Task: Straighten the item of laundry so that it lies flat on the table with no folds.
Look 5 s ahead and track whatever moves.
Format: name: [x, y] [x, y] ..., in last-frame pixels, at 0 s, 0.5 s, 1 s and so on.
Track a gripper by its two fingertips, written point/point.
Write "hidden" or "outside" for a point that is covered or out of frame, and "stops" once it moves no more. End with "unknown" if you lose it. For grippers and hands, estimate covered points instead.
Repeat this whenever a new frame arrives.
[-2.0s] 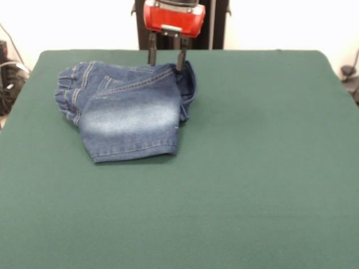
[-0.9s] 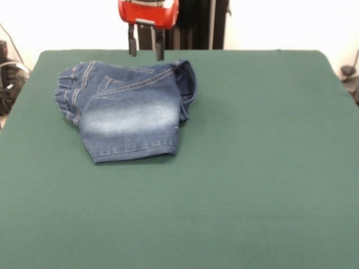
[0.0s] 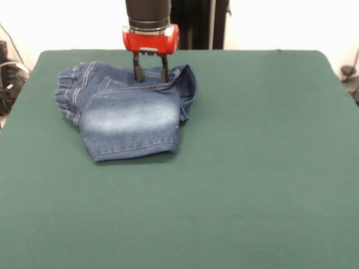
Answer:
gripper: [163, 81]/[145, 79] [165, 87]/[147, 85] [167, 85]/[149, 84] [166, 77]/[147, 76] [168, 82]/[149, 80] [170, 86]/[150, 84] [159, 85]/[154, 84] [156, 84]/[156, 84] [159, 89]/[159, 89] [149, 84]/[149, 84] [140, 80]/[140, 80]

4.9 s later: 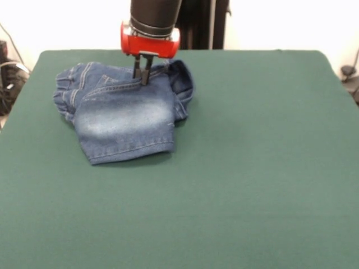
blue denim jeans: [124, 107] [124, 107] [125, 106] [129, 105] [133, 104] [135, 104] stops
gripper: [141, 81]/[141, 81] [140, 80]/[140, 80] [148, 77]/[148, 77] [163, 76]/[163, 76] [176, 75]/[176, 75] [184, 74]/[184, 74] [181, 73]/[181, 73] [184, 72]/[184, 72] [183, 72]/[183, 72] [186, 72]/[186, 72] [187, 75]/[187, 75]

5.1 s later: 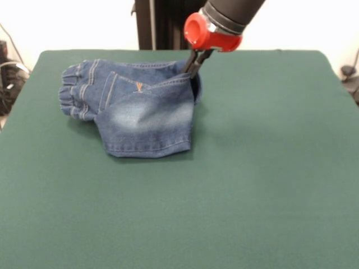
blue denim jeans: [137, 104] [148, 103] [158, 104] [165, 105] [168, 105] [174, 107] [185, 108] [186, 109] [183, 111] [182, 111] [178, 112]
gripper: [187, 74]/[187, 74] [203, 73]/[203, 73] [225, 75]/[225, 75] [233, 78]/[233, 78] [235, 78]/[235, 78] [243, 81]/[243, 81] [256, 83]/[256, 83] [256, 87]/[256, 87] [266, 93]/[251, 92] [260, 90]/[242, 88] [208, 108]/[187, 104]

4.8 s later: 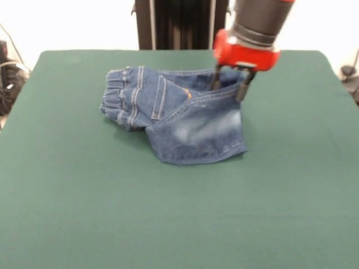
blue denim jeans: [181, 112] [174, 113] [174, 113] [176, 112] [183, 106] [191, 105] [196, 103] [201, 101] [199, 100] [190, 101] [187, 97]
gripper: [236, 97]/[216, 94] [171, 117]/[149, 112] [165, 114]/[165, 114] [175, 115]/[175, 115] [208, 100]/[208, 100] [223, 94]/[223, 94] [231, 89]/[231, 89] [244, 87]/[244, 87] [237, 82]/[237, 82] [192, 51]/[192, 51] [197, 19]/[197, 19]

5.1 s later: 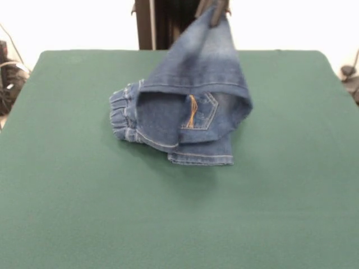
blue denim jeans: [187, 96] [196, 108] [190, 111] [188, 111] [192, 111] [199, 111] [207, 110] [212, 112] [213, 115] stops
gripper: [208, 20]/[208, 20] [236, 47]/[236, 47] [209, 56]/[209, 56] [205, 60]/[205, 60] [224, 68]/[224, 68] [237, 56]/[237, 56] [262, 56]/[262, 56] [277, 63]/[277, 63] [280, 78]/[280, 78] [282, 82]/[282, 82] [283, 81]/[283, 81]

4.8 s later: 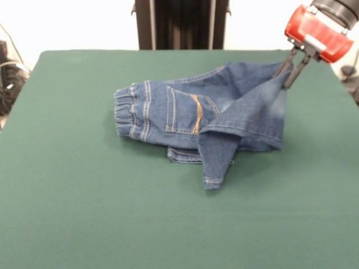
blue denim jeans: [213, 115] [215, 116] [221, 120] [225, 123] [225, 123] [225, 123] [225, 123] [225, 123] [226, 124] [229, 125] [229, 126]
gripper: [282, 80]/[282, 80] [292, 90]/[272, 76] [291, 89]/[270, 74] [258, 78]/[233, 65] [184, 85]/[161, 75] [184, 82]/[163, 72] [190, 90]/[169, 82] [175, 94]/[155, 88] [171, 103]/[152, 98] [178, 112]/[163, 109] [172, 110]/[172, 110]

